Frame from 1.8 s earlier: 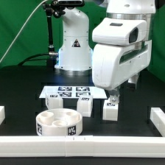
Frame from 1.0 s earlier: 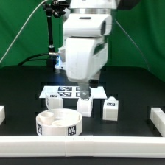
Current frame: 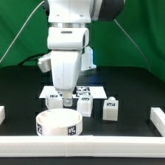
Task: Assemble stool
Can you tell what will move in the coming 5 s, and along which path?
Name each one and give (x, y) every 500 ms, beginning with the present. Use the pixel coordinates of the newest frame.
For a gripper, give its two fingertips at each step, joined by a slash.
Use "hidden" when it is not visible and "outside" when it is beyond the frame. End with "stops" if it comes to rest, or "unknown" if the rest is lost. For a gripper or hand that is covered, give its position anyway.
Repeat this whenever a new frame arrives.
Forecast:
round white stool seat: (59, 123) (59, 123) (59, 123) (59, 123) (60, 123) (73, 126) (98, 128) (122, 130) (133, 130) (138, 130) (140, 130)
gripper: (68, 104)/(71, 95) (63, 110)/(65, 100) (60, 119)/(63, 107) (61, 117)/(62, 110) (61, 114)/(62, 113) (67, 115)/(67, 114) (96, 118)/(96, 118) (126, 120)/(126, 120) (129, 121)/(129, 121) (140, 121)/(140, 121) (141, 122)/(141, 115)

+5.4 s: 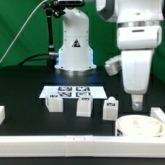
gripper: (141, 110)/(141, 101) (110, 107)/(115, 99) (104, 107)/(118, 100) (98, 105)/(122, 100) (98, 104)/(127, 101) (101, 104)/(130, 103) (100, 104)/(129, 104) (97, 103)/(125, 104) (92, 101)/(119, 103) (96, 102)/(123, 102) (98, 105)/(126, 104)

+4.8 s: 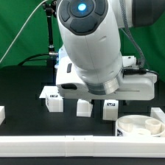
white stool leg: (111, 109) (111, 109) (111, 109) (111, 109) (111, 109) (111, 109) (112, 105) (116, 96) (118, 87) (122, 88) (129, 91)
gripper: (96, 103)/(123, 103) (98, 106)/(125, 105) (100, 104)/(127, 104) (100, 110)/(127, 109) (99, 115)/(126, 114) (104, 114)/(117, 114) (106, 109)/(120, 108) (109, 99)/(124, 97) (111, 94)/(127, 92) (113, 91)/(130, 89) (120, 89)/(138, 87)

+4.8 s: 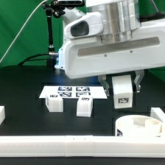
white stool leg: (123, 92) (138, 91) (140, 95) (143, 99) (146, 103) (145, 106) (145, 110) (144, 111) (142, 111) stops
gripper: (114, 94)/(132, 92) (129, 88)/(148, 86) (139, 88)/(157, 87) (135, 94)/(153, 93) (138, 96)/(156, 95) (136, 101)/(154, 100) (137, 102)/(155, 101) (136, 106)/(154, 105) (137, 106)/(155, 105) (132, 109)/(164, 106) (127, 95)/(162, 92)

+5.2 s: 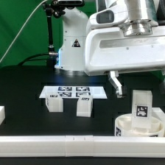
white stool leg: (142, 110) (142, 110) (142, 110) (142, 110) (142, 110) (142, 110) (142, 111) (142, 111) (146, 112) (151, 113) (154, 113)
gripper: (127, 96)/(162, 93) (127, 97)/(162, 93) (126, 91)/(161, 87) (125, 96)/(160, 94) (121, 97)/(157, 96) (126, 98)/(161, 98) (132, 100)/(150, 99) (133, 100)/(152, 100) (135, 100)/(150, 102) (144, 99)/(150, 103) (149, 99)/(150, 104)

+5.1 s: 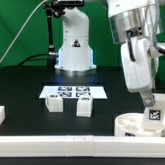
gripper: (151, 99)/(150, 104) (155, 94)/(155, 102) (150, 95)/(163, 101) (150, 97)/outside (148, 99)/outside (148, 101)/outside (148, 102)/outside (146, 107)/outside (150, 110)/(157, 102) (151, 109)/(155, 104) (145, 109)/(154, 105)

